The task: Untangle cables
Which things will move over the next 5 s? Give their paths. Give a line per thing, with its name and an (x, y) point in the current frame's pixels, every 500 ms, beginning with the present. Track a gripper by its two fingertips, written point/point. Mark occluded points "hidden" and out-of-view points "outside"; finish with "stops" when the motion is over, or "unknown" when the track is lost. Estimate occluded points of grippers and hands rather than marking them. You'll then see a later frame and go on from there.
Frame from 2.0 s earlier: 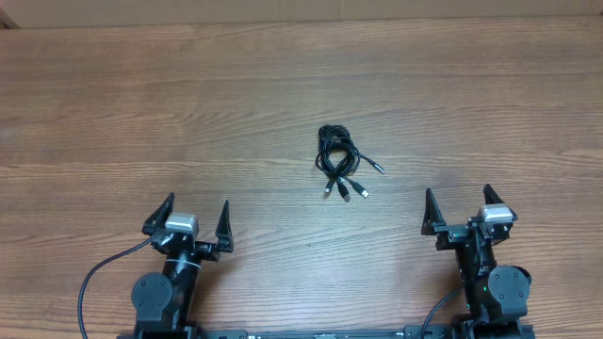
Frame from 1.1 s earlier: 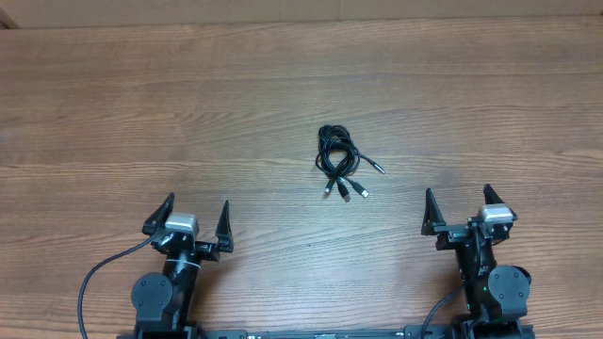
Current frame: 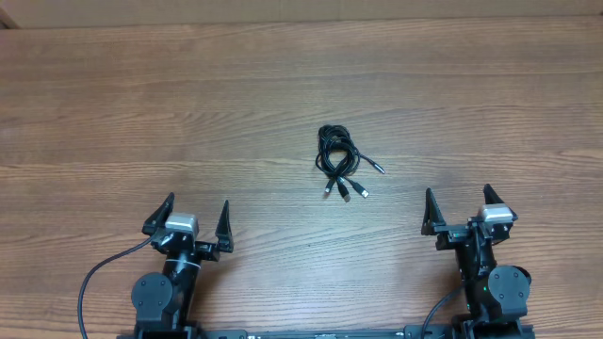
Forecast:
robot's left gripper: (176, 195)/(226, 202) (176, 195)/(226, 202) (176, 195)/(226, 202) (176, 195)/(226, 202) (176, 195)/(226, 202) (176, 195)/(226, 202) (179, 198)/(230, 207) (191, 166)/(240, 177) (259, 129)/(304, 146) (290, 139)/(332, 152) (295, 148)/(335, 157)

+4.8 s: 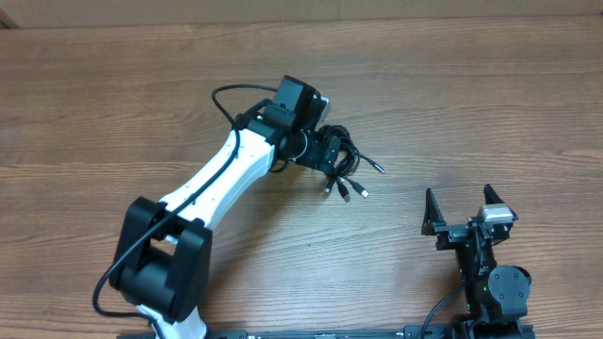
black cable bundle: (341, 158) (341, 158) (341, 158) (341, 158) (340, 153) (338, 144) (336, 140) (351, 156) (362, 171) (366, 171) (370, 174)
robot's left gripper: (297, 144)/(337, 156) (291, 147)/(332, 153) (294, 144)/(333, 150) (306, 147)/(344, 155) (320, 151)/(326, 152) (322, 151)/(322, 151) (324, 126)/(324, 126) (344, 148)/(344, 148) (354, 160)/(354, 161) (358, 157)/(358, 158) (362, 159)/(362, 160)
robot's right gripper: (431, 191)/(483, 187) (431, 191)/(483, 187) (431, 191)/(483, 187) (431, 191)/(483, 187) (431, 191)/(483, 187) (431, 191)/(483, 187) (431, 191)/(483, 187) (431, 190)/(483, 187) (425, 192)/(474, 187) (406, 203)/(442, 194) (418, 204)/(457, 194)

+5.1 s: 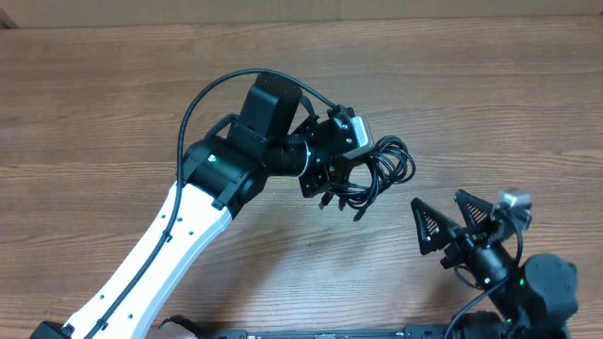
black cable bundle: (370, 175) (372, 175) (375, 175) (379, 177) (379, 177) (378, 176) (376, 172) (374, 186) (378, 194) (389, 190) (399, 186)
robot's left gripper: (363, 160)/(363, 161) (364, 161)/(364, 162) (364, 162)/(365, 162) (373, 162)/(373, 163) (373, 163)/(373, 163) (373, 163)/(373, 163) (369, 157)/(369, 157) (369, 158)/(369, 159) (376, 185)/(376, 185) (383, 181)/(383, 182) (387, 177)/(386, 189)
robot's right gripper: (416, 201)/(455, 193) (412, 189)/(451, 183) (413, 188)/(452, 182) (409, 190)/(447, 183) (410, 188)/(446, 182) (411, 186)/(444, 182) (408, 189)/(439, 181) (407, 189)/(439, 179) (413, 185)/(439, 178) (411, 191)/(428, 182) (411, 194)/(411, 194)

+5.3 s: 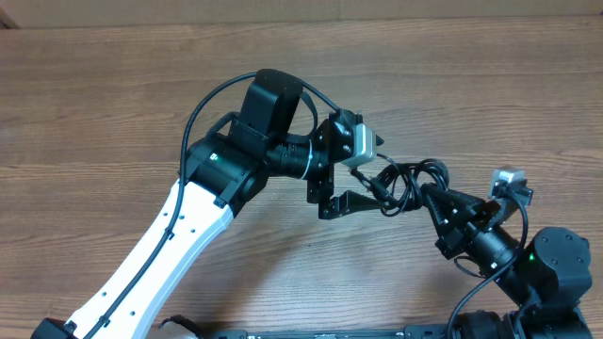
black cable bundle: (406, 184) (414, 179) (419, 175) (417, 177) (407, 184) (399, 189) (398, 189) (395, 194) (386, 203) stops
robot's left gripper: (384, 147)/(384, 207) (372, 155)/(384, 207) (380, 172)/(381, 229) (384, 172)/(381, 231) (372, 164)/(372, 217) (359, 170)/(381, 196) (358, 174)/(386, 182) (353, 171)/(385, 176) (351, 169)/(383, 173) (354, 171)/(380, 182) (357, 185)/(373, 210)
robot's right gripper: (423, 188)/(423, 188) (437, 181)/(437, 181) (436, 184)/(436, 184) (434, 182)/(434, 182) (430, 184)/(430, 184) (418, 188)/(418, 188) (413, 192)/(413, 192) (406, 198)/(406, 198) (401, 206)/(401, 206) (400, 208)/(400, 208) (406, 197)/(406, 197)

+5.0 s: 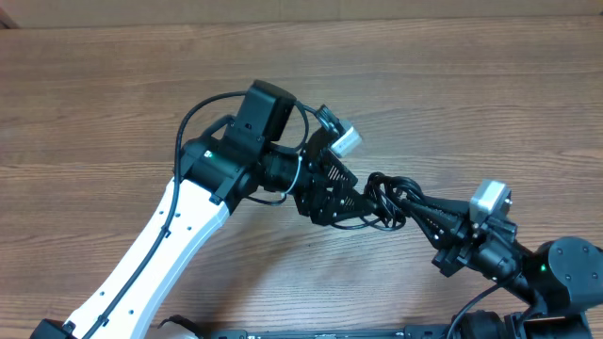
black cable bundle: (385, 202) (387, 204) (388, 204) (395, 202) (406, 195) (418, 188) (423, 185) (419, 187) (421, 187) (402, 174) (404, 160)
robot's left gripper: (357, 185)/(373, 210) (372, 184)/(384, 222) (386, 190)/(386, 193) (385, 193)/(385, 193) (348, 166)/(368, 179) (373, 180)/(395, 207) (390, 198)/(402, 220) (392, 197)/(403, 217) (397, 205)/(397, 206) (384, 187)/(384, 187) (389, 161)/(389, 161)
robot's right gripper: (406, 197)/(406, 197) (404, 199)/(404, 199) (402, 203)/(402, 203) (404, 200)/(404, 200) (436, 176)/(436, 176) (441, 175)/(441, 175) (437, 175)/(437, 175) (432, 178)/(432, 178) (431, 178)/(431, 178) (425, 175)/(438, 181) (425, 177)/(436, 179)

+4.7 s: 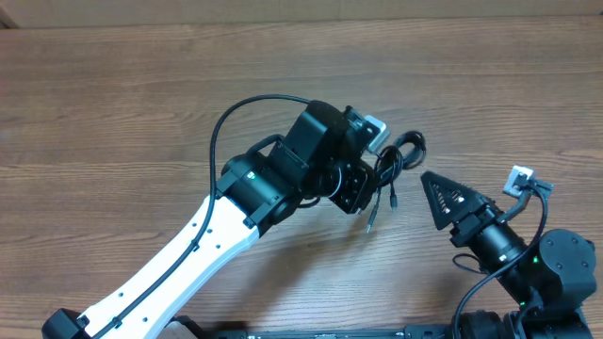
black cable bundle: (395, 169) (411, 153) (417, 163) (419, 168) (402, 171) (381, 172) (320, 165) (362, 162) (394, 161) (412, 179) (421, 190)
robot's left gripper: (377, 177)/(377, 177) (395, 165)/(395, 165) (401, 174)/(401, 174) (404, 178)/(404, 178) (370, 172)/(370, 172) (348, 160)/(348, 160) (326, 145)/(326, 145) (357, 151)/(357, 151) (390, 155)/(391, 155) (414, 181)/(414, 181) (395, 178)/(411, 199)
robot's right gripper: (425, 177)/(439, 181) (413, 176)/(427, 174) (406, 180)/(417, 176) (411, 178)/(411, 178) (408, 179)/(408, 179) (405, 181)/(405, 181) (403, 181)/(406, 180) (401, 182)/(429, 178) (427, 169)/(449, 188) (432, 172)/(439, 179) (435, 176)/(435, 177)

